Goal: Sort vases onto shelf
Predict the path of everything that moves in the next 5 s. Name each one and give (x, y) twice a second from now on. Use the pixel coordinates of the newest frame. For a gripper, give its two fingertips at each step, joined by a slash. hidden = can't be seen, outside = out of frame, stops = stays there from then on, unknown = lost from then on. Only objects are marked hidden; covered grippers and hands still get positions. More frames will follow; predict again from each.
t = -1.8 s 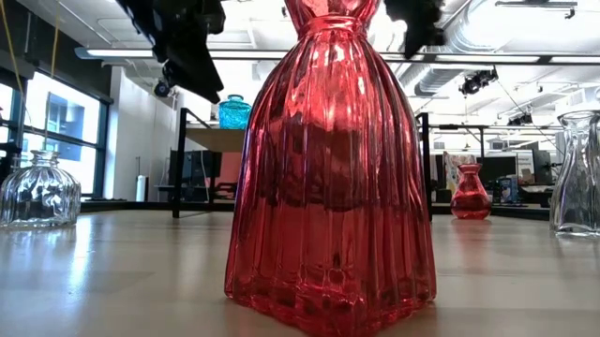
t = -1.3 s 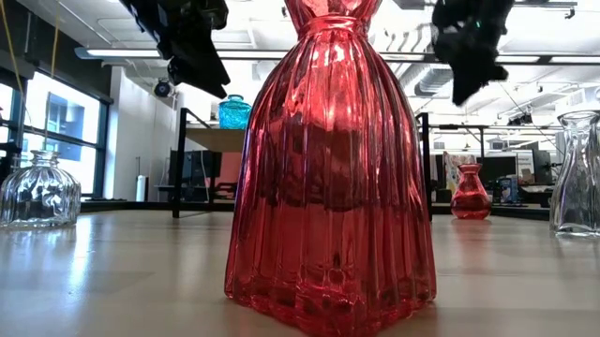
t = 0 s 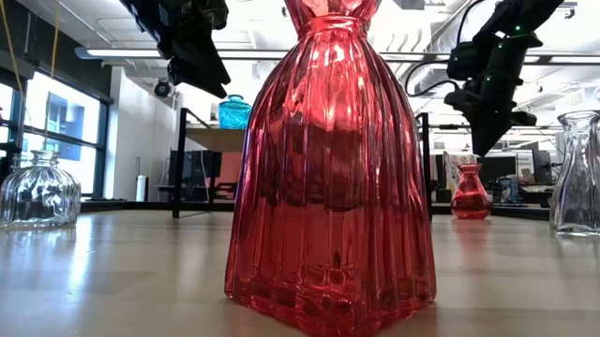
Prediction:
robot's right gripper: (474, 154)/(477, 155) (483, 155)/(488, 157) (474, 155)/(482, 156) (474, 155)/(483, 156) (468, 153)/(477, 155) (466, 153)/(474, 154) (464, 151)/(472, 152) (466, 145)/(474, 146) (474, 159)/(482, 160) (472, 172)/(480, 173) (477, 170)/(478, 170)

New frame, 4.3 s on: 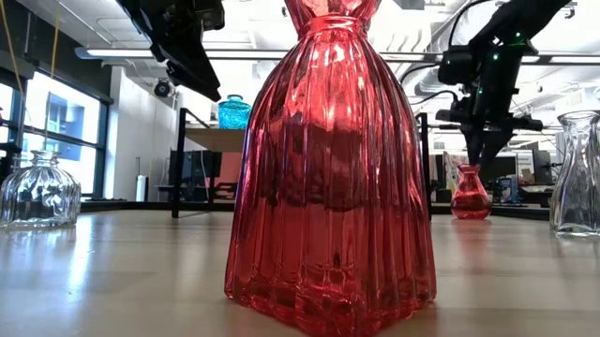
small red glass vase: (470, 192) (472, 192) (481, 181) (459, 113) (438, 77) (405, 70) hidden hidden hidden hidden hidden
robot's right gripper: (471, 166)/(479, 167) (472, 174)/(473, 174) (475, 161)/(475, 161) (461, 99)/(461, 99) (444, 54)/(444, 54) (416, 54)/(416, 54) (394, 60)/(394, 60) (387, 85)/(387, 85) (383, 93)/(383, 93) stops

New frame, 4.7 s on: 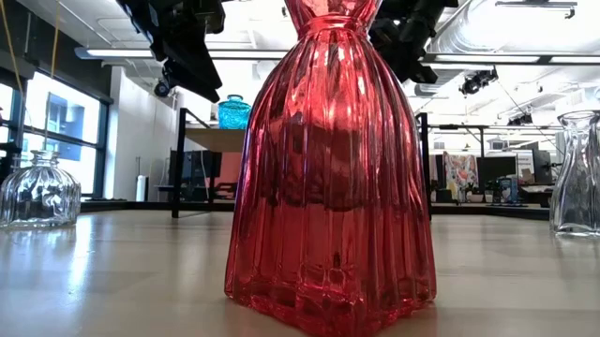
robot's left gripper: (219, 100)/(221, 89) (219, 100)/(221, 89) (219, 101)/(221, 89) (219, 101)/(221, 89) (219, 101)/(221, 89) (219, 101)/(221, 89) (219, 101)/(221, 89) (190, 103)/(190, 86) (122, 89)/(118, 61) outside outside
robot's right gripper: (381, 93)/(381, 93) (377, 91)/(380, 94) (375, 93)/(380, 97) (373, 92)/(377, 96) (376, 85)/(380, 89) (397, 47)/(400, 51) (448, 47)/(451, 52) (474, 76)/(477, 82) (469, 91)/(470, 98) (461, 103)/(461, 110) (463, 138)/(463, 145)

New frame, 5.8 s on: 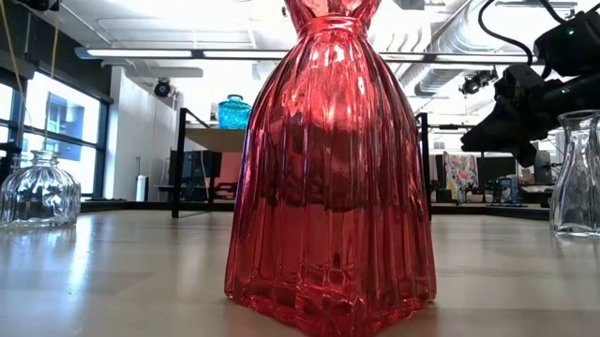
small red glass vase: hidden hidden hidden (75, 103) (221, 67) (268, 53) (288, 59) hidden hidden hidden hidden
purple glass vase: hidden hidden hidden (75, 103) (221, 67) (268, 53) (288, 59) hidden hidden hidden hidden
robot's left gripper: outside outside outside (84, 50)/(83, 48) (214, 33)/(214, 31) (245, 28)/(245, 27) (272, 37)/(273, 36) (296, 48)/(296, 48) (300, 53)/(300, 53) (302, 63)/(302, 63) (305, 69)/(305, 69)

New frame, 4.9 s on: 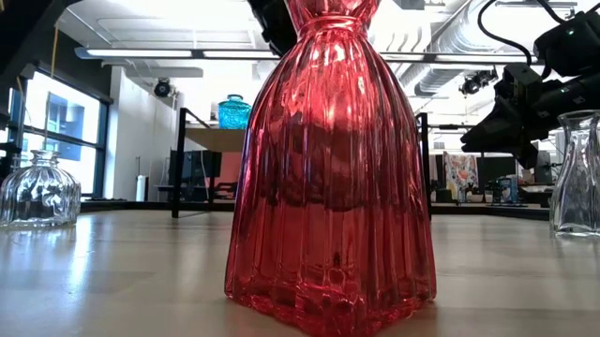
robot's left gripper: (303, 71)/(303, 70) (306, 69)/(306, 68) (304, 76)/(304, 75) (307, 74)/(308, 73) (312, 72)/(313, 71) (315, 70)/(316, 68) (317, 67)/(318, 65) (333, 65)/(334, 63) (305, 116)/(305, 114) (276, 139)/(275, 138) (203, 123)/(201, 122)

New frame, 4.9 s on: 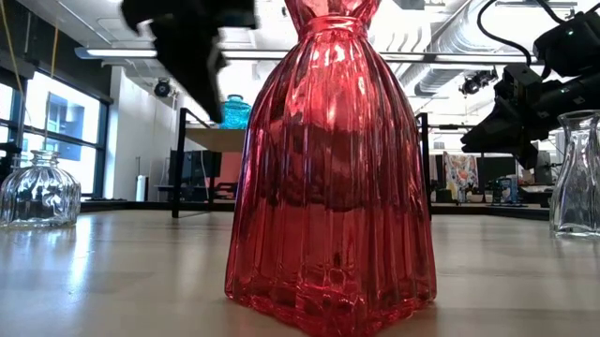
robot's left gripper: (223, 123)/(221, 123) (184, 72)/(183, 69) outside outside outside outside outside outside stops
robot's right gripper: (460, 144)/(462, 150) (460, 144)/(462, 150) (459, 143)/(461, 149) (446, 80)/(446, 89) outside/(455, 9) outside (369, 9)/(372, 16) (366, 52)/(370, 56) (352, 65)/(357, 69) (349, 62)/(353, 66) (346, 72)/(351, 75)

